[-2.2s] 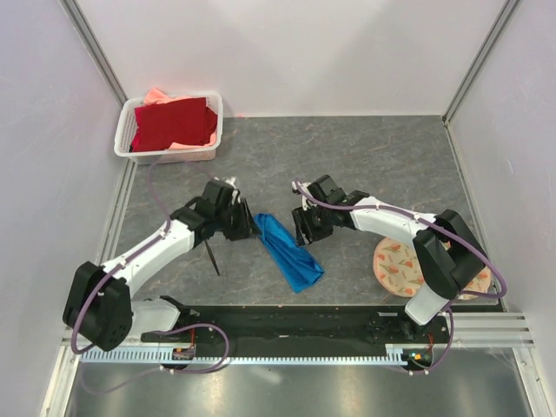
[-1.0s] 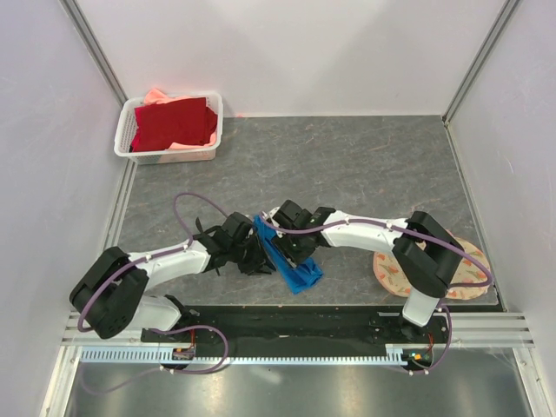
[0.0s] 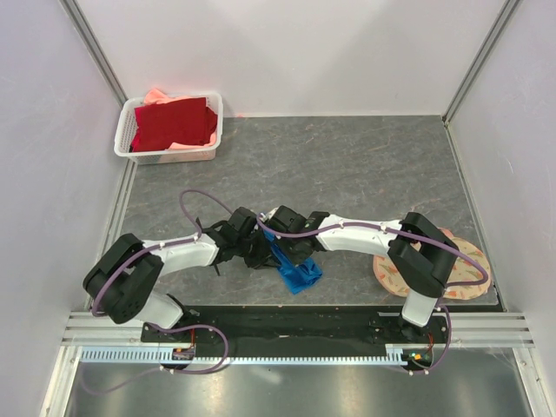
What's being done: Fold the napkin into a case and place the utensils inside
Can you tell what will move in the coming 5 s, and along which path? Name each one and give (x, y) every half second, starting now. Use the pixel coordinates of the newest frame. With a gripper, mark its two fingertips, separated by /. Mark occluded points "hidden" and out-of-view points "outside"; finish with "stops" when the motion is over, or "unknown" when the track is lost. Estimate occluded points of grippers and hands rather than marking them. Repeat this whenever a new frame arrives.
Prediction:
robot's left gripper: (278, 264)/(280, 263) (280, 265)/(281, 265) (280, 267)/(281, 267) (270, 254)/(271, 254) (273, 265)/(273, 265) (275, 265)/(275, 265) (276, 239)/(276, 239) (271, 253)/(271, 253) (269, 255)/(269, 255) (269, 255)/(269, 255) (275, 251)/(276, 251)
robot's right gripper: (294, 261)/(294, 261) (289, 261)/(289, 261) (284, 267)/(284, 267) (283, 266)/(283, 266) (282, 264)/(282, 264) (283, 269)/(283, 269) (281, 269)/(281, 269) (282, 268)/(282, 268) (283, 267)/(288, 265) (290, 278)/(290, 278) (286, 278)/(286, 278)

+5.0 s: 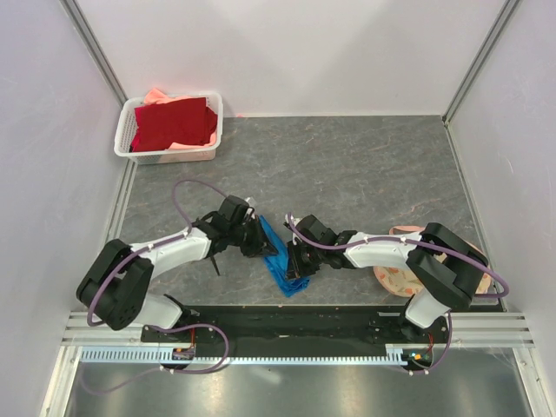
robot's left gripper: (277, 252)/(277, 252) (279, 268)/(279, 268) (276, 270)/(276, 270) (269, 262)/(270, 261) (265, 277)/(265, 277) (267, 276)/(267, 276) (268, 272)/(268, 272) (275, 279)/(275, 279) (277, 279)/(277, 279) (267, 252)/(267, 252) (268, 253)/(268, 253)
robot's right gripper: (286, 278)/(286, 278) (289, 274)/(298, 271) (290, 274)/(295, 273) (281, 277)/(290, 272) (283, 282)/(292, 275) (284, 280)/(292, 274) (288, 274)/(288, 274) (285, 274)/(285, 274) (283, 281)/(283, 281) (277, 277)/(277, 277) (279, 275)/(279, 275)

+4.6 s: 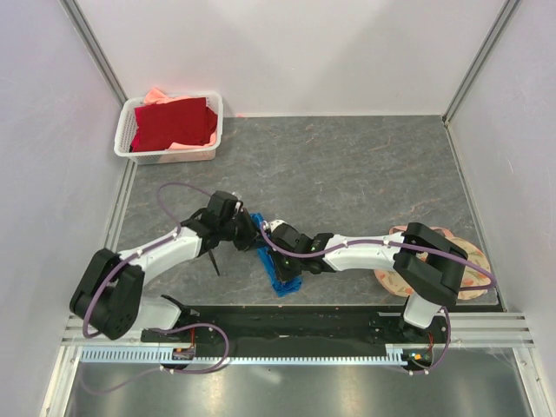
blue napkin: (274, 255) (275, 255) (277, 255) (276, 255) (274, 255) (274, 253) (275, 249) (276, 248) (276, 248) (273, 249) (263, 249)
robot's left gripper: (271, 243)/(271, 243) (267, 254)/(267, 254) (270, 253)/(270, 253) (269, 251)/(269, 251) (264, 218)/(264, 218) (260, 220)/(260, 220) (258, 216)/(258, 216) (251, 202)/(252, 201) (239, 206)/(240, 206) (227, 212)/(228, 211) (220, 228)/(220, 228)
robot's right gripper: (277, 277)/(277, 277) (279, 275)/(279, 275) (282, 257)/(291, 253) (284, 258)/(284, 258) (283, 257)/(283, 257) (283, 256)/(283, 256) (284, 251)/(287, 250) (274, 254)/(282, 249) (272, 262)/(282, 255) (276, 255)/(276, 255) (261, 250)/(261, 250)

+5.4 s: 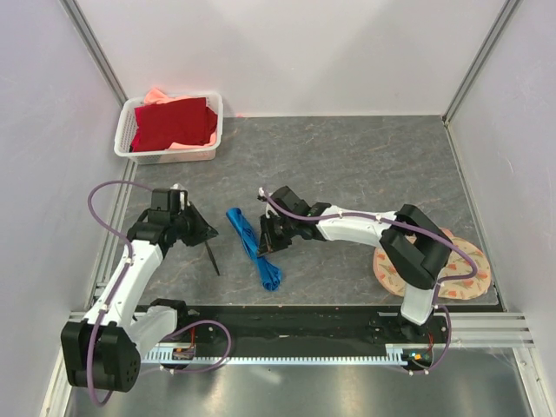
blue napkin: (255, 249) (266, 246) (278, 243) (281, 242) (284, 241) stops
black knife: (208, 247) (208, 247) (208, 247) (208, 247) (208, 247) (208, 247) (211, 244) (218, 236) (257, 229) (284, 228) (286, 225)
robot's left gripper: (216, 233)/(216, 233) (244, 238)/(244, 237) (266, 217)/(267, 217) (271, 215)/(272, 214) (260, 206)/(271, 201) (207, 241)/(221, 233) (212, 252)/(218, 249) (219, 247)/(219, 247) (260, 235)/(260, 235) (287, 242)/(287, 242) (282, 236)/(282, 236)
robot's right gripper: (258, 254)/(258, 254) (273, 250)/(273, 250) (294, 242)/(302, 242) (293, 259)/(298, 256) (301, 264)/(309, 260) (286, 246)/(301, 236) (289, 252)/(304, 242) (299, 241)/(319, 233) (290, 223)/(312, 221) (293, 204)/(308, 207) (305, 212)/(320, 215)

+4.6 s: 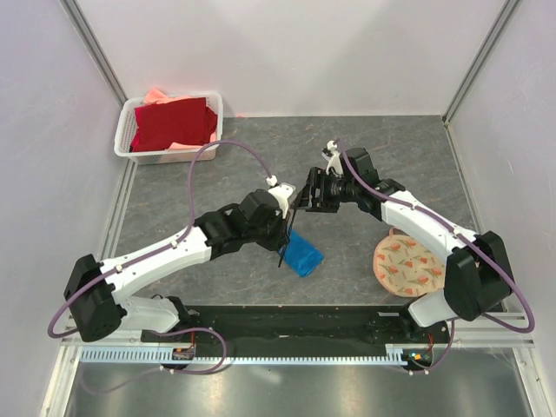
black knife: (289, 228) (284, 224) (284, 228) (282, 232) (284, 235) (273, 244) (269, 256) (269, 257) (269, 258) (276, 255) (300, 253)
robot's left gripper: (288, 240)/(288, 240) (281, 235)/(281, 235) (280, 238)/(280, 238) (275, 233)/(287, 240) (282, 257)/(283, 257) (268, 270)/(268, 270) (267, 280)/(268, 280) (266, 278)/(266, 278) (264, 280)/(265, 280) (263, 275)/(264, 276) (241, 217)/(246, 215)
robot's right gripper: (292, 206)/(305, 209) (304, 213)/(319, 215) (296, 206)/(306, 209) (293, 210)/(293, 210) (294, 210)/(294, 210) (300, 220)/(315, 205) (300, 254)/(300, 222) (291, 249)/(286, 234) (287, 247)/(283, 237) (287, 249)/(287, 249) (314, 258)/(314, 258)

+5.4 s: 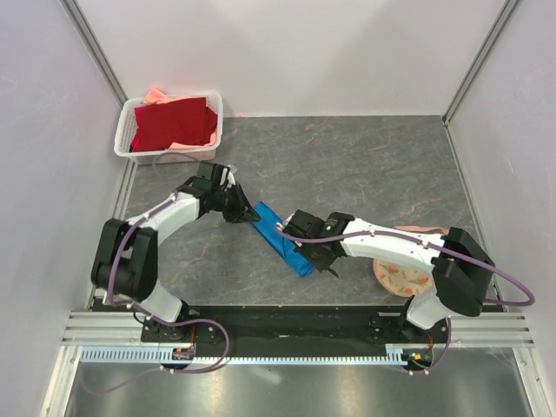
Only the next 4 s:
black knife: (311, 255) (309, 255) (308, 250) (298, 246) (292, 242) stops
robot's right gripper: (321, 266)/(321, 266) (320, 264)/(320, 264) (317, 261)/(317, 261) (310, 259)/(310, 259) (299, 254)/(299, 254) (296, 251)/(296, 251) (291, 249)/(299, 244) (297, 251)/(302, 247) (296, 252)/(300, 250)

